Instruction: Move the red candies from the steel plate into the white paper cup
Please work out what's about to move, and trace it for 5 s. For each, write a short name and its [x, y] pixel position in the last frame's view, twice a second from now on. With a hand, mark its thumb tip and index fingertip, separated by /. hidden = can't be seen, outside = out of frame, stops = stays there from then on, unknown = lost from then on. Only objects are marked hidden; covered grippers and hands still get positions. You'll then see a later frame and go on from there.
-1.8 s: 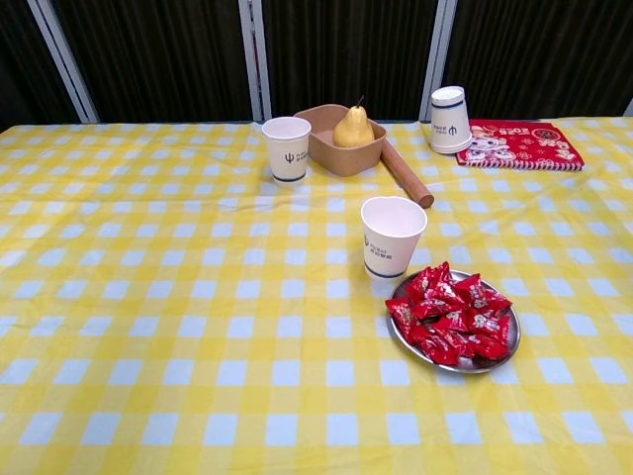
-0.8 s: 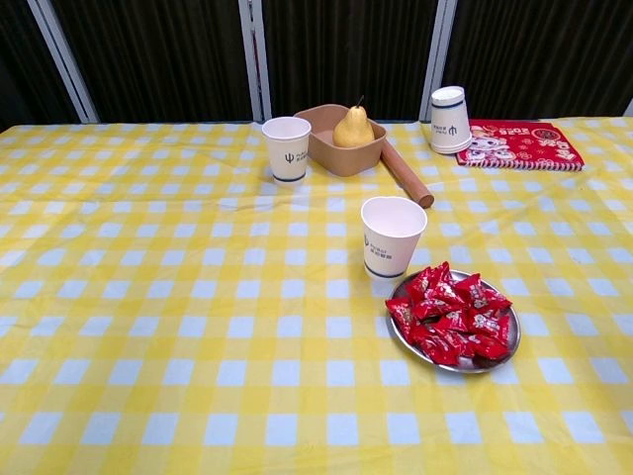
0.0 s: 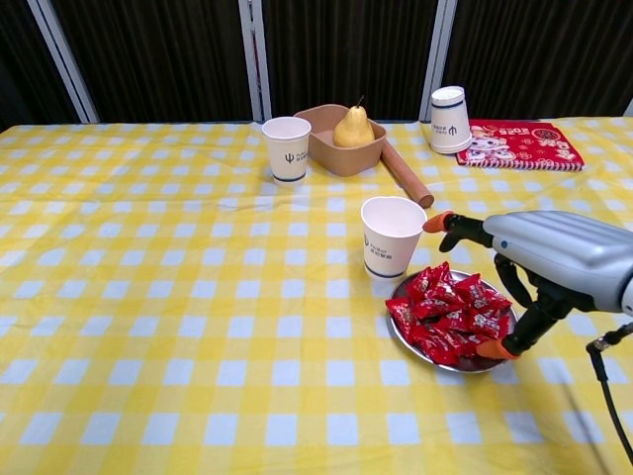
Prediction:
red wrapped candy: [431, 309] [431, 309] [431, 311] [429, 313] [423, 308] [414, 285] [407, 256] [411, 183] [391, 175] [373, 193] [370, 198]
red wrapped candy: [452, 321] [452, 321] [452, 323] [455, 327] [441, 327] [430, 302] [422, 274] [428, 201] [407, 194] [390, 210] [385, 215]
red wrapped candy: [446, 294] [447, 294] [450, 297] [456, 308] [467, 316] [461, 290] [457, 258] [463, 181] [435, 173] [413, 192] [408, 197]
red wrapped candy: [471, 290] [471, 290] [474, 293] [475, 301] [467, 308] [462, 309] stops
red wrapped candy: [489, 325] [489, 325] [489, 325] [491, 328] [510, 343] [506, 342] stops
red wrapped candy: [440, 278] [442, 281] [448, 283] [458, 291] [462, 292] [460, 287] stops
red wrapped candy: [493, 302] [493, 302] [494, 304] [494, 308] [500, 317] stops
red wrapped candy: [419, 284] [420, 285] [421, 287] [420, 300] [420, 291] stops
right robot hand: [477, 349]/[424, 228] [466, 358]/[423, 254] [461, 361]/[424, 266] [458, 356]/[432, 297] [449, 334]/[444, 313] [439, 305]/[437, 287] [431, 270]/[431, 256] [437, 195]/[438, 181] [412, 186]/[413, 174] [394, 204]/[396, 193] [389, 209]/[391, 199]

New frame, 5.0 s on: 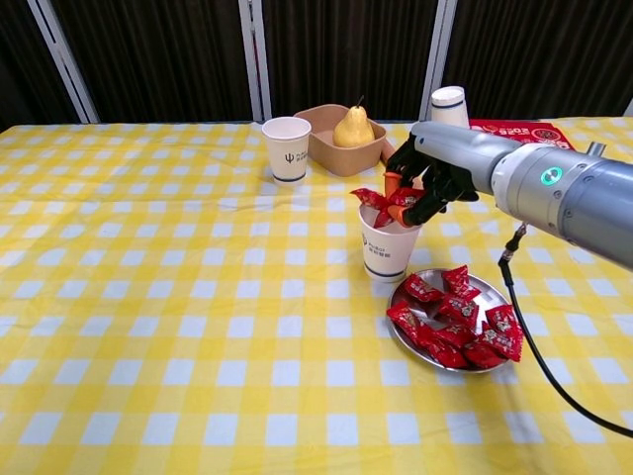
red wrapped candy: [370, 198] [374, 202] [377, 229] [378, 235] stops
red wrapped candy: [385, 215] [392, 218] [392, 238] stops
red wrapped candy: [454, 335] [454, 335] [454, 335] [454, 335] [454, 335] [454, 335] [454, 335] [454, 335] [454, 335] [458, 333] [465, 326]
right robot hand: [389, 209]/[391, 199] [395, 210]/[397, 200] [395, 207]/[386, 191] [384, 202]/[368, 171] [397, 195]/[375, 155] [460, 237]/[427, 189] [494, 301]/[456, 245] [486, 337]/[452, 279] [464, 348]/[435, 295] [458, 353]/[440, 314] [455, 338]/[449, 318]

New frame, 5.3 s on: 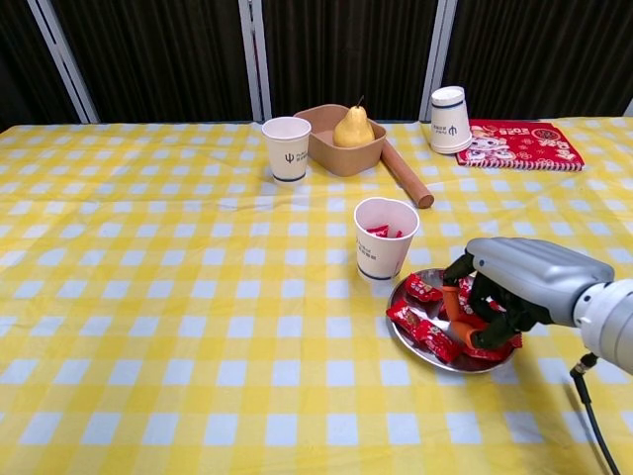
red wrapped candy: [470, 322] [454, 249] [404, 189] [380, 207] hidden hidden hidden hidden hidden hidden hidden
red wrapped candy: [459, 309] [459, 309] [459, 309] [459, 309] [459, 309] [459, 309] [459, 309] [459, 309] [463, 313] [473, 323] [478, 333]
red wrapped candy: [487, 349] [487, 349] [487, 349] [487, 349] [487, 349] [487, 349] [487, 349] [486, 349] [487, 347] [489, 341] [490, 335]
right robot hand: [452, 326]/[454, 318] [435, 255]/[437, 247] [388, 196]/[390, 189] [364, 210]/[363, 200] [384, 222]/[367, 193] [437, 264]/[412, 218] [480, 308]/[451, 257] [486, 349]/[459, 289] [482, 358]/[457, 301] [486, 348]/[470, 312] [485, 334]/[477, 323]

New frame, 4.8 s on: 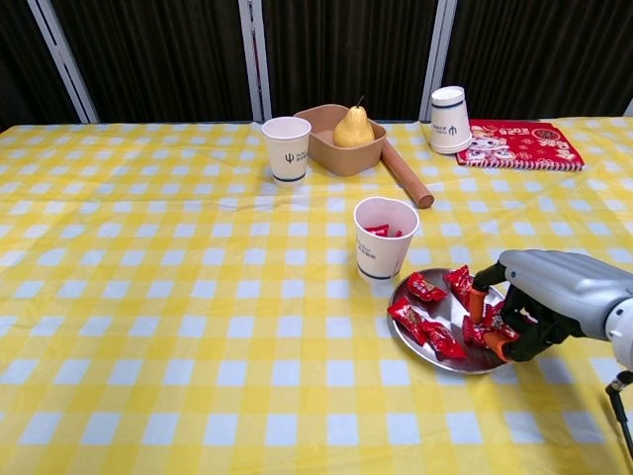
red wrapped candy: [479, 332] [476, 333] [468, 324] [454, 280] [413, 191] [394, 204] [392, 237] stops
red wrapped candy: [491, 335] [487, 334] [482, 331] stops
right robot hand: [486, 336]/[476, 322] [482, 329]/[477, 322] [474, 315]/[468, 309] [460, 272]/[454, 265] [417, 182]/[412, 176] [396, 196]/[392, 190] [400, 196]/[386, 180] [467, 260]/[448, 228] [508, 309]/[487, 273] [512, 333]/[489, 291] [504, 346]/[484, 305]

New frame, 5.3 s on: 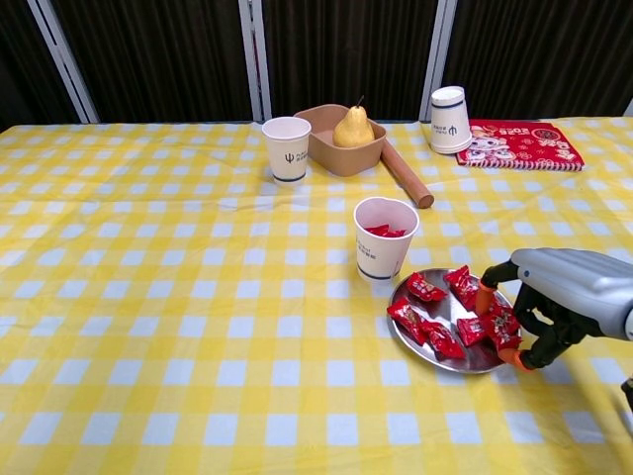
red wrapped candy: [500, 332] [497, 319] [451, 218] [401, 205] [380, 208] [382, 218] stops
red wrapped candy: [478, 330] [482, 335] [483, 335] [483, 335] [483, 335] [483, 335] [483, 335] [483, 336] [481, 332] [473, 286] [442, 214]
right robot hand: [500, 353]/[481, 314] [493, 330]/[483, 313] [448, 227]/[441, 209] [399, 214]/[391, 198] [384, 211]/[370, 188] [418, 243]/[397, 203] [467, 311]/[442, 261] [478, 347]/[457, 302] [475, 345]/[465, 318] [468, 295]/[462, 277] [438, 222]/[432, 205]

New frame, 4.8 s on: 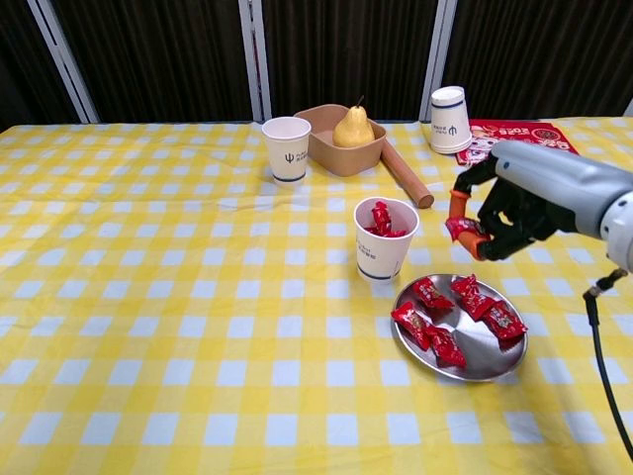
red wrapped candy: [465, 229] [408, 192] [379, 228] stops
red wrapped candy: [503, 321] [503, 321] [503, 321] [503, 321] [503, 321] [503, 321] [503, 320] [500, 318] [500, 322] [498, 323] [512, 342]
red wrapped candy: [432, 294] [432, 294] [432, 294] [432, 294] [432, 294] [432, 294] [432, 294] [432, 294] [431, 293] [431, 293] [443, 304]
right robot hand: [461, 237]/[455, 219] [403, 200]/[399, 185] [386, 220]/[375, 203] [419, 233]/[401, 204] [472, 300]/[450, 258] [480, 319]/[461, 274] [482, 332]/[465, 286] [489, 332]/[473, 292] [464, 325]/[449, 279] [464, 328]/[453, 290] [472, 320]/[465, 298]

